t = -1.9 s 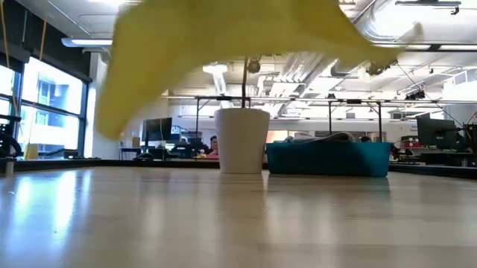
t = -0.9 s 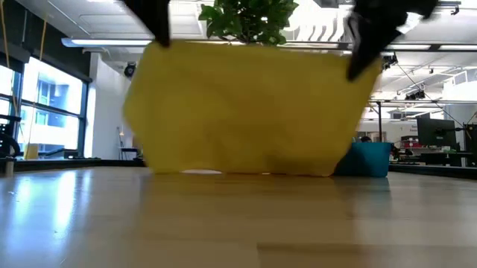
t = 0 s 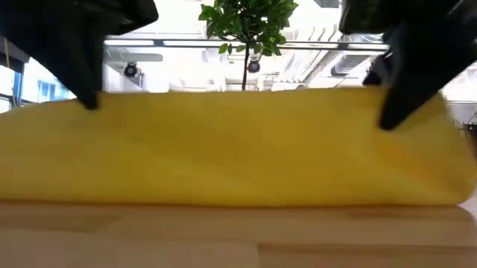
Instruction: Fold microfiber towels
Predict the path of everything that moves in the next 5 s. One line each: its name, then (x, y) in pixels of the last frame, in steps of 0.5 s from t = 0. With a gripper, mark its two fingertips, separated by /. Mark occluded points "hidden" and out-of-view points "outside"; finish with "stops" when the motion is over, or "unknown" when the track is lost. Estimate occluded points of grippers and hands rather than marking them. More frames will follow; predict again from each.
yellow microfiber towel: (235, 155) (241, 164) (242, 171) (239, 177) (250, 179) (265, 180) (276, 180) (276, 180) (350, 190) stops
robot's left gripper: (99, 99)/(98, 99) (155, 131)/(155, 131) (169, 139)/(169, 139) (173, 129)/(168, 138) (119, 141)/(105, 146) (61, 141)/(41, 147) (43, 108)/(14, 110) (5, 54)/outside outside (5, 50)/outside outside
robot's right gripper: (388, 127)/(388, 127) (338, 143)/(338, 143) (341, 154)/(341, 153) (349, 142)/(347, 139) (370, 168)/(369, 167) (412, 173)/(403, 162) (324, 138)/(331, 140) (270, 192)/(282, 193) (382, 154)/(379, 155) (344, 134)/(323, 142) (308, 193)/(295, 186)

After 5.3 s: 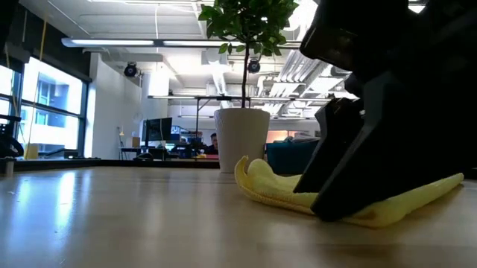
yellow microfiber towel: (350, 195) (350, 191) (338, 166) (349, 157) (386, 166) (386, 178) (386, 178) (386, 178) (386, 178) (381, 165) (355, 140)
robot's right gripper: (342, 245)/(317, 223) (337, 240)/(334, 237) (273, 64)/(273, 67) (317, 108)/(317, 108) (360, 139)/(360, 138) (367, 134)/(370, 128) (355, 152)/(354, 157) (366, 178)/(357, 172) (378, 209)/(367, 198) (370, 199)/(370, 198) (336, 98)/(336, 98)

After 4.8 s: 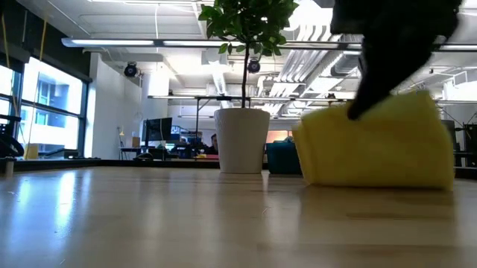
yellow microfiber towel: (376, 145) (322, 133) (323, 132) (320, 121) (320, 130) (313, 115) (310, 110) (313, 118) (318, 129) (320, 134) (320, 134)
robot's left gripper: outside outside (25, 46)/outside (43, 48)/(12, 46) (48, 48)/(19, 48) (59, 52)/(34, 52) (73, 54)/(51, 55) (74, 54)/(53, 55) (74, 54)/(52, 55) (108, 36)/(91, 38) outside
robot's right gripper: (353, 122)/(353, 122) (313, 98)/(313, 98) (314, 95)/(314, 95) (318, 99)/(318, 99) (317, 117)/(318, 117) (300, 85)/(300, 85) (310, 83)/(310, 83) (314, 107)/(314, 107) (316, 103)/(319, 96) (337, 110)/(341, 106) (337, 100)/(339, 100)

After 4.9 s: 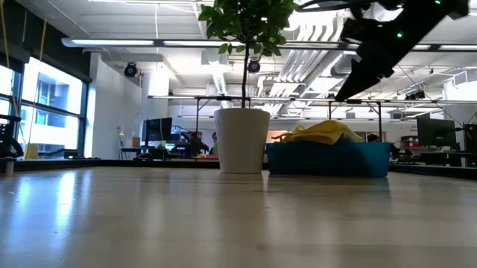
robot's left gripper: outside outside (85, 40)/(81, 33) (98, 56)/(93, 47) (119, 75)/(115, 66) (137, 97)/(136, 91) (141, 105)/(140, 99) (138, 107)/(142, 104) (138, 107)/(142, 104) (135, 75)/(138, 69) (127, 61)/(130, 55)
robot's right gripper: (335, 101)/(338, 100) (348, 86)/(348, 92) (357, 82)/(354, 90) (358, 83)/(354, 92) (359, 90)/(356, 97) (362, 101)/(359, 109) (363, 104)/(359, 110) (363, 104)/(359, 110) (363, 99)/(360, 105) (359, 74)/(358, 82) (360, 69)/(364, 77)

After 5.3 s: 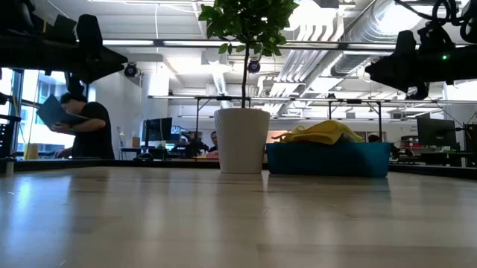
robot's right gripper: (365, 70)/(370, 77) (366, 81)/(372, 87) stops

